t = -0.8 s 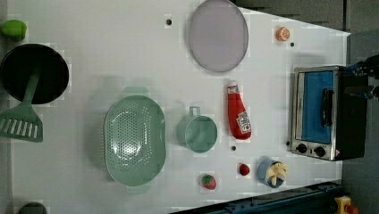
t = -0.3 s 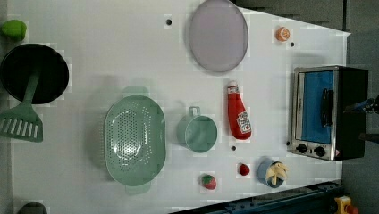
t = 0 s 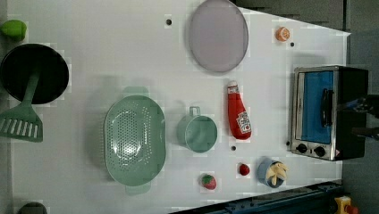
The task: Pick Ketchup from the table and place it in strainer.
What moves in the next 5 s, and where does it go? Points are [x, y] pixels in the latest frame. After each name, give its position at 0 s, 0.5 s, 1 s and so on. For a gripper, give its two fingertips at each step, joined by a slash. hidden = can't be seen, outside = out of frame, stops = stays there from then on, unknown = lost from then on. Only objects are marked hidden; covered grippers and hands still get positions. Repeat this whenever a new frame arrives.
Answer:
red ketchup bottle: [238, 114] [238, 114] [238, 114] [238, 114] [238, 114] [239, 111] [252, 110] [288, 102] [272, 107] [200, 133] [160, 142]
black robot gripper: [338, 108]/[352, 131] [293, 125]/[314, 130] [265, 121]/[286, 122] [245, 119]/[265, 120] [233, 118]/[251, 119] [232, 115]/[245, 116] [244, 115]/[257, 116] [278, 108]/[292, 110] [261, 114]/[277, 117] [189, 141]/[204, 145] [153, 150]/[167, 153]

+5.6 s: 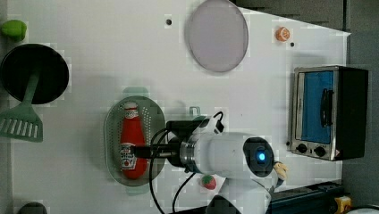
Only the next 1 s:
black robot gripper: [131, 150]/[144, 151] [177, 103]/[197, 114] [278, 66]/[300, 87]

